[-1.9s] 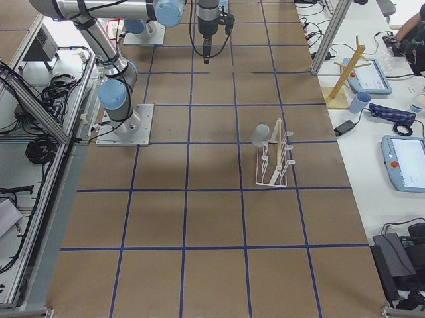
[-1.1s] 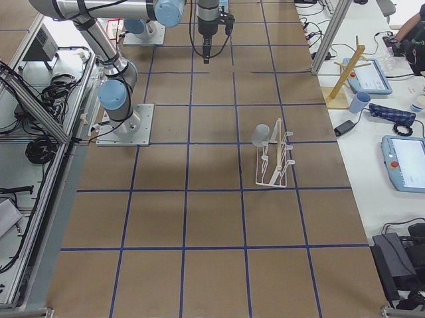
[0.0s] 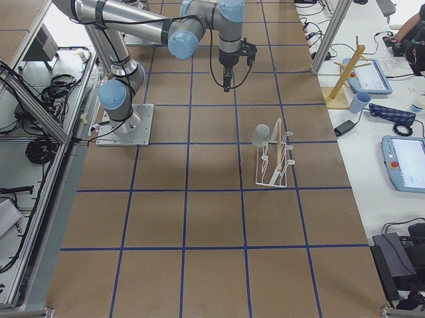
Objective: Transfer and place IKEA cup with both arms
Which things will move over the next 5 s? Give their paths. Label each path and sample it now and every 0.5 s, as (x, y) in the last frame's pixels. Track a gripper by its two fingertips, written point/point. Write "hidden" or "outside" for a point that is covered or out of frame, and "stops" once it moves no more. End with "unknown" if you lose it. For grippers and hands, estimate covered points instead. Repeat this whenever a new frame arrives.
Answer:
pale grey cup: (260, 135) (260, 135) (260, 135) (260, 135) (260, 135) (260, 135) (260, 135) (260, 135) (260, 134) (257, 120) (251, 102)
robot's right gripper: (228, 76)/(226, 91) (241, 95)/(241, 111) (252, 110)/(254, 126) (258, 117)/(261, 134) (259, 122)/(261, 138) (261, 125)/(263, 142) (262, 125)/(264, 141) (262, 127)/(264, 140) (262, 127)/(264, 138) (264, 124)/(266, 135) (263, 112)/(265, 124)

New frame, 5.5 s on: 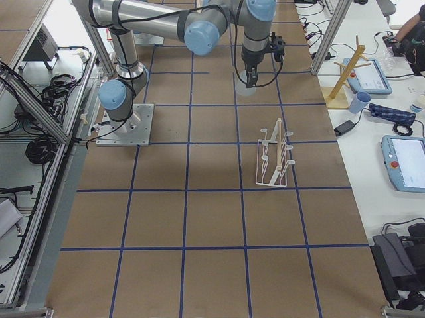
robot's right gripper: (249, 79)/(251, 92) (244, 33)/(244, 48) (242, 7)/(243, 24) (236, 2)/(234, 17) outside/(229, 5) outside outside stops

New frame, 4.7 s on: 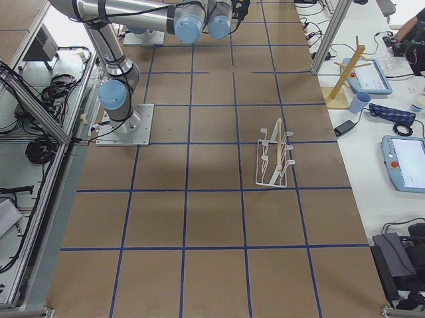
robot's right gripper: outside outside outside outside outside outside/(223, 9) (227, 10)/(219, 32) (222, 37)/(215, 57) (219, 50)/(213, 66) (216, 53)/(212, 68) (214, 53)/(211, 66)

